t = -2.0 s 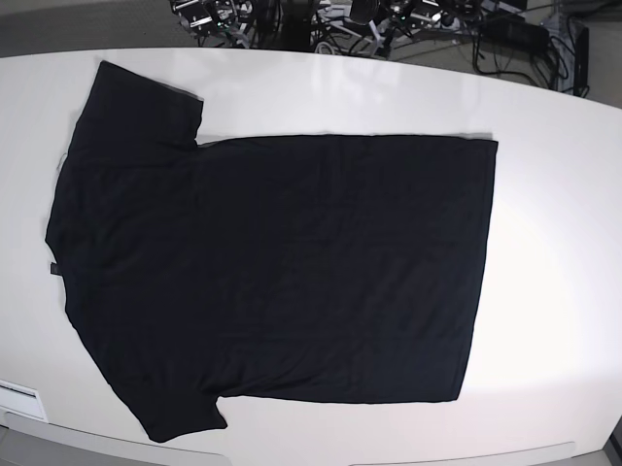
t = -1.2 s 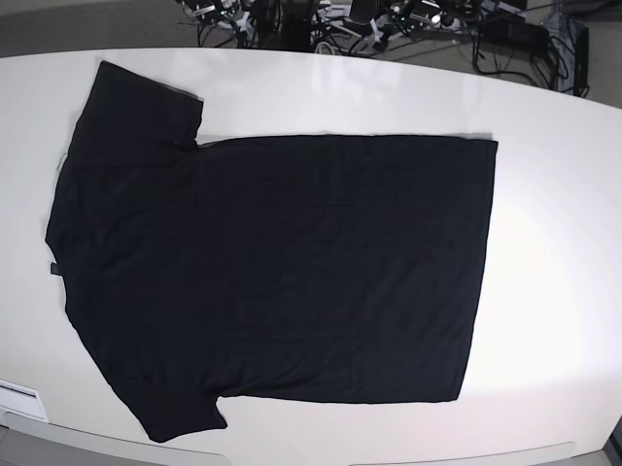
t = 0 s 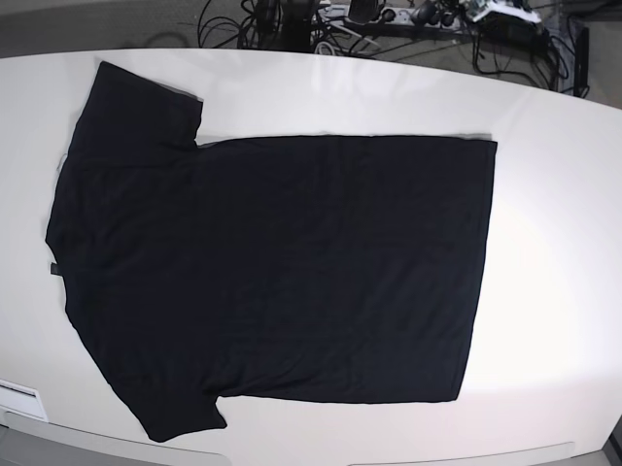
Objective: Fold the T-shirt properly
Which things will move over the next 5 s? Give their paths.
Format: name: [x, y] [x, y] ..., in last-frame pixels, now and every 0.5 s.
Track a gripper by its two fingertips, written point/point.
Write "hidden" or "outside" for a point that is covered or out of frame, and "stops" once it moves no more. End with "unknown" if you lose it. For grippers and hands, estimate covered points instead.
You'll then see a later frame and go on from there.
black T-shirt: [260, 260] [260, 260] [260, 260] [260, 260] [260, 260] [260, 260] [260, 260] [260, 261] [256, 251] [251, 232] [248, 206]
robot's left gripper: [465, 2]/[465, 1] [481, 97]/[480, 96] [478, 137]/[477, 136] [496, 168]/[478, 128] [476, 139]/[475, 100] [464, 157]/[465, 120] [467, 146]/[467, 144] [464, 146]/[464, 144] [464, 153]/[464, 151] [453, 135]/[453, 133] [467, 102]/[468, 100]
robot's right gripper: outside [123, 18]/[122, 18] [130, 53]/[128, 54] [162, 64]/[132, 82] [162, 66]/[133, 84] [160, 67]/[131, 84] [159, 81]/[129, 99] [166, 77]/[135, 95] [137, 92]/[134, 94] [130, 53]/[127, 54] [128, 11]/[125, 13]

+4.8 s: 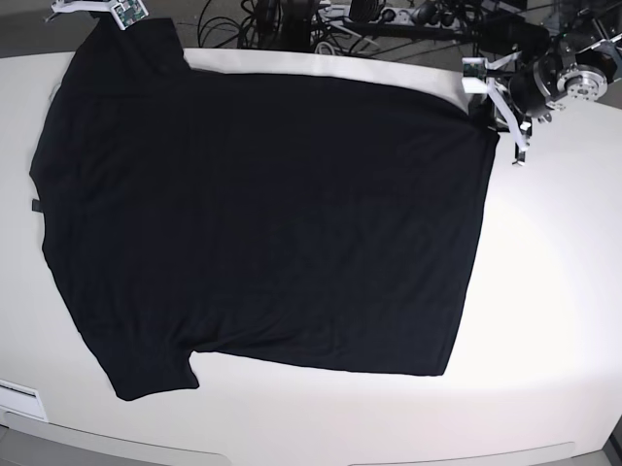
black T-shirt: [249, 211] [248, 198] [243, 220] [243, 245] [243, 246] [242, 252] [242, 254] [242, 254] [242, 255] [251, 225] [260, 196]
robot's left gripper: [470, 118]/[470, 116] [470, 105]/[470, 103] [472, 176]/[471, 175] [462, 225]/[462, 223] [456, 237]/[455, 235] [464, 273]/[463, 271] [460, 275]/[459, 274] [458, 305]/[457, 304] [438, 276]/[438, 276] [448, 233]/[448, 232] [456, 170]/[456, 169]
robot's right gripper: [128, 23]/[125, 24] [128, 12]/[125, 13] [95, 112]/[93, 114] [114, 175]/[111, 177] [108, 197]/[106, 199] [108, 213]/[106, 214] [113, 220]/[111, 222] [104, 228]/[102, 229] [117, 184]/[116, 185] [116, 150]/[115, 151] [114, 105]/[112, 105]

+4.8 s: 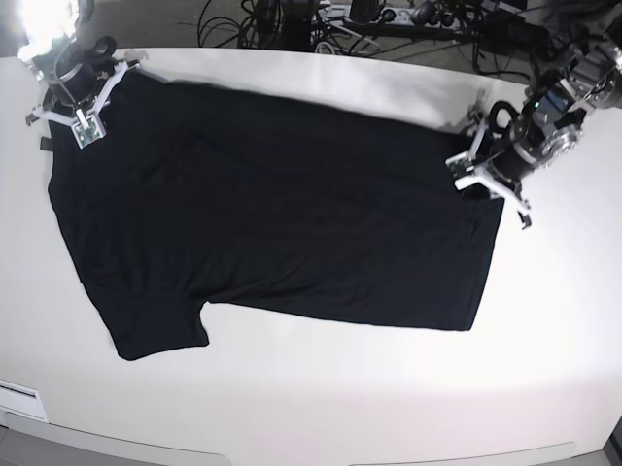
black T-shirt: [259, 203] [262, 185] [264, 173] [263, 170] stops
robot's left gripper: [456, 190]/[456, 190] [459, 156]/[458, 155] [475, 141]/[475, 140] [478, 166]/[478, 166] [483, 214]/[483, 213] [564, 290]/[560, 291] [506, 293]/[490, 299] [476, 298]/[459, 303] [467, 288]/[456, 291] [462, 286]/[460, 286] [457, 284]/[456, 284]
robot's right gripper: [115, 115]/[114, 116] [113, 89]/[111, 89] [114, 79]/[112, 80] [110, 83]/[108, 84] [87, 126]/[82, 129] [83, 131]/[62, 139] [84, 133]/[63, 141] [84, 133]/[63, 141] [84, 133]/[63, 141] [84, 189]/[62, 195] [102, 277]/[74, 279]

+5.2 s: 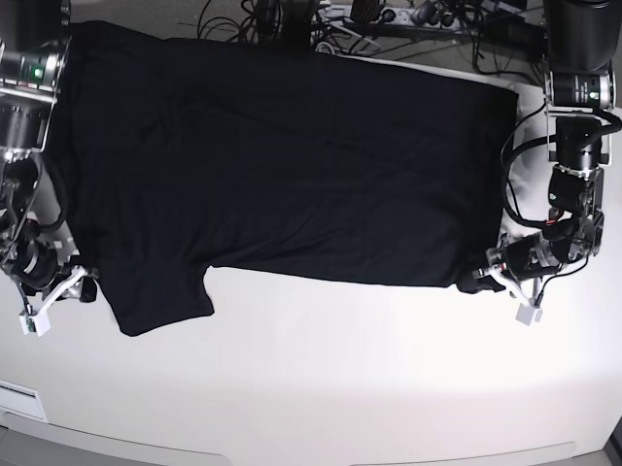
black T-shirt: [262, 167] [262, 167] [262, 167] [264, 164] [269, 158] [272, 154] [276, 149] [280, 140] [280, 126] [278, 119] [278, 119]
robot's left gripper: [457, 284]/[456, 284] [457, 283]/[456, 284] [456, 283]/[455, 284] [445, 277]/[443, 277] [463, 290]/[461, 289] [474, 288]/[473, 287] [470, 258]/[469, 257] [497, 263]/[495, 262] [488, 231]/[486, 230] [466, 195]/[465, 194] [485, 202]/[477, 187]
robot's right gripper: [95, 304]/[70, 301] [111, 290]/[92, 284] [122, 289]/[120, 289] [131, 259]/[129, 260] [129, 225]/[127, 227] [107, 224]/[105, 226] [98, 226]/[96, 228] [83, 202]/[81, 204] [75, 190]/[74, 191] [78, 172]/[77, 174] [85, 171]/[76, 178]

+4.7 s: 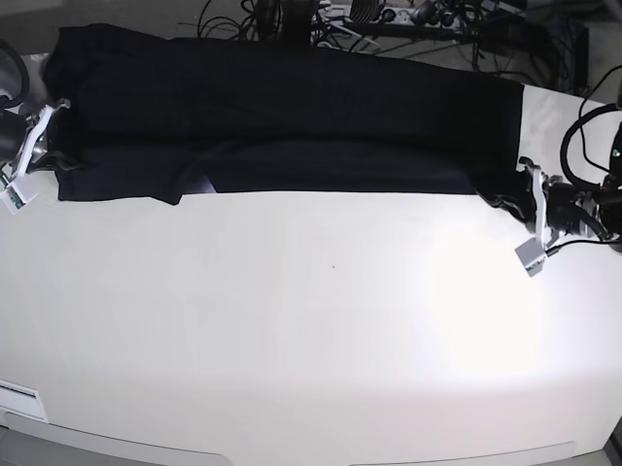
robot's left gripper: [477, 195]/[476, 194] [486, 204]/[476, 185] stops
robot's right gripper: [81, 166]/[79, 168] [94, 172]/[75, 187] [96, 183]/[74, 193] [88, 184]/[65, 190] [91, 193]/[89, 194] [120, 153]/[119, 154] [136, 111]/[134, 112] [117, 107]/[99, 123] [131, 129]/[104, 149] [134, 149]/[122, 156] [137, 153]/[116, 166]

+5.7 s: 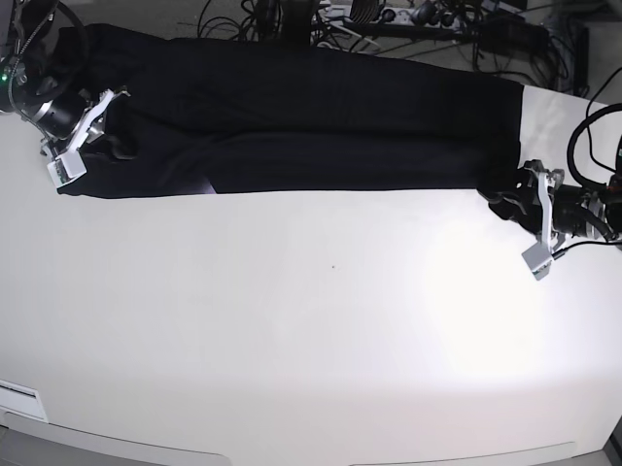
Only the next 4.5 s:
black T-shirt: [278, 119] [279, 119] [281, 119] [282, 119] [282, 119] [282, 119] [282, 119] [282, 119] [282, 123] [255, 151]
robot's left gripper: [484, 209]/[473, 191] [484, 209]/[473, 192] [484, 209]/[473, 192] [484, 210]/[473, 192] [484, 210]/[473, 192] [483, 211]/[473, 192] [483, 211]/[473, 193] [483, 214]/[472, 196] [519, 287]/[507, 271] [536, 298]/[522, 282]
robot's right gripper: [137, 159]/[131, 163] [137, 149]/[124, 157] [139, 147]/[133, 151] [148, 160]/[146, 161] [159, 113]/[157, 115] [158, 80]/[135, 99] [178, 56]/[161, 85] [170, 117]/[169, 118] [155, 122]/[154, 122] [131, 168]/[129, 169]

